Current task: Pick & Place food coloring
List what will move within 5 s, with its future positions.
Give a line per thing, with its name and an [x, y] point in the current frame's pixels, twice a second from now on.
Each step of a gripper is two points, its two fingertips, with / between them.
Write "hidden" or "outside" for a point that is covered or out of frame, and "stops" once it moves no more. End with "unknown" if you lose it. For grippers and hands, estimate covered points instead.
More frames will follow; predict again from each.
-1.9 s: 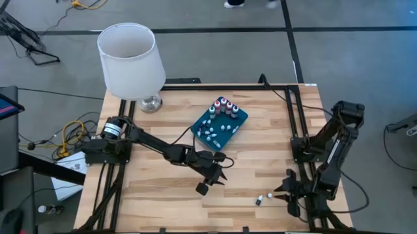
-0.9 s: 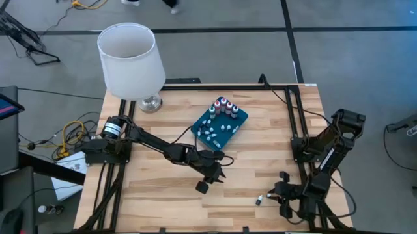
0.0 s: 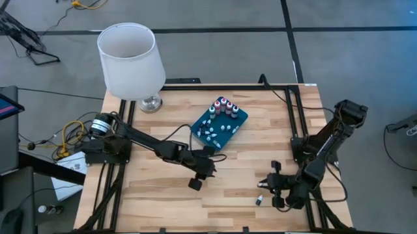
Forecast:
small dark food coloring bottle with white cap: [262, 185] [251, 165] [241, 144] [237, 126] [236, 121] [234, 123] [230, 121] [228, 118] stops
robot's left gripper: [217, 172]/[215, 176] [201, 159]/[201, 163] [196, 150]/[196, 154] stops
robot's right gripper: [260, 186]/[260, 184] [250, 166]/[250, 164] [240, 147]/[240, 145] [233, 123]/[234, 121] [233, 124]/[233, 122] [232, 124]/[233, 122] [232, 124]/[233, 121] [232, 126]/[233, 123] [249, 164]/[248, 160] [260, 189]/[259, 185] [263, 201]/[262, 197]

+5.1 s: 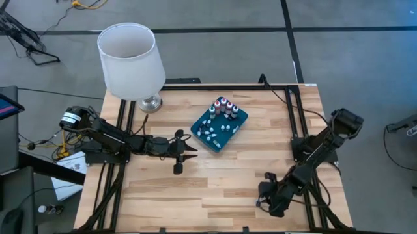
small teal food coloring bottle with white cap: [259, 200] hidden hidden [237, 175] [233, 172] [233, 172] [233, 172] [229, 173] [206, 179] [188, 184] [185, 185]
robot's left gripper: [198, 151]/[198, 155] [197, 151]/[197, 155] [197, 153]/[197, 158] [197, 155]/[197, 159] [197, 160]/[196, 164] [200, 162]/[200, 166] [197, 163]/[196, 168] [197, 163]/[196, 167] [197, 172]/[195, 176] [186, 181]/[185, 185] [179, 183]/[179, 187]
robot's right gripper: [262, 202]/[262, 198] [262, 204]/[262, 200] [259, 212]/[259, 209] [253, 189]/[253, 187] [249, 178]/[249, 176] [238, 171]/[238, 169] [238, 171]/[238, 168] [232, 172]/[232, 170] [229, 172]/[229, 170] [233, 172]/[233, 169] [233, 173]/[233, 170]

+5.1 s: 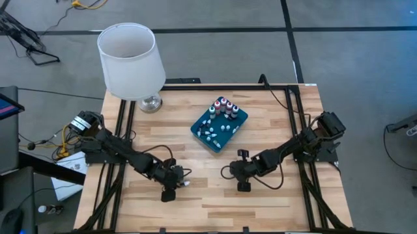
robot's left gripper: [180, 183]/[179, 187] [184, 178]/[185, 186] [184, 177]/[185, 186] [183, 177]/[184, 186] [183, 176]/[183, 182] [186, 177]/[184, 183] [192, 178]/[188, 182] [194, 179]/[190, 183] [198, 180]/[195, 185] [195, 179]/[192, 184] [195, 177]/[192, 182]

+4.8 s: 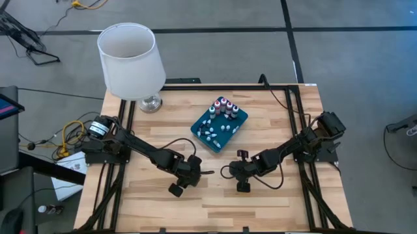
robot's left gripper: [195, 179]/[191, 184] [195, 176]/[192, 181] [196, 176]/[193, 181] [193, 174]/[191, 179] [193, 173]/[190, 178] [190, 172]/[187, 177] [189, 172]/[187, 176] [189, 173]/[188, 176] [197, 167]/[196, 170] [209, 142]/[209, 145] [210, 124]/[211, 127]

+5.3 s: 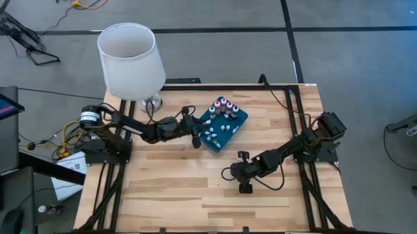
small teal food coloring bottle with white cap: [206, 123] [204, 126] [200, 128] stops
robot's left gripper: [208, 121]/[210, 123] [207, 123]/[208, 126] [203, 126]/[204, 129] [201, 126]/[202, 129] [202, 124]/[204, 129] [205, 124]/[206, 130] [201, 123]/[201, 129] [190, 121]/[191, 128] [186, 121]/[187, 128] [182, 122]/[183, 129] [177, 123]/[178, 130]
robot's right gripper: [235, 176]/[235, 173] [235, 176]/[235, 174] [235, 176]/[235, 174] [235, 176]/[235, 174] [234, 176]/[234, 174] [230, 170]/[230, 168] [230, 148]/[230, 145] [242, 132]/[243, 130] [246, 130]/[246, 128] [257, 129]/[257, 127] [263, 131]/[263, 129]

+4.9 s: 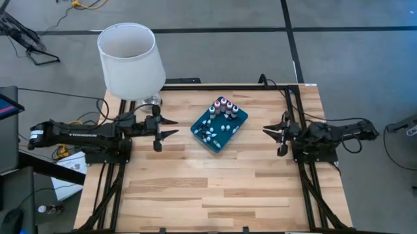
robot's left gripper: [178, 123]/[179, 130] [174, 122]/[174, 129] [171, 123]/[171, 130] [166, 123]/[166, 130] [162, 125]/[162, 132] [158, 134]/[157, 141] [159, 138]/[158, 145] [161, 137]/[160, 144] [162, 138]/[161, 145] stops

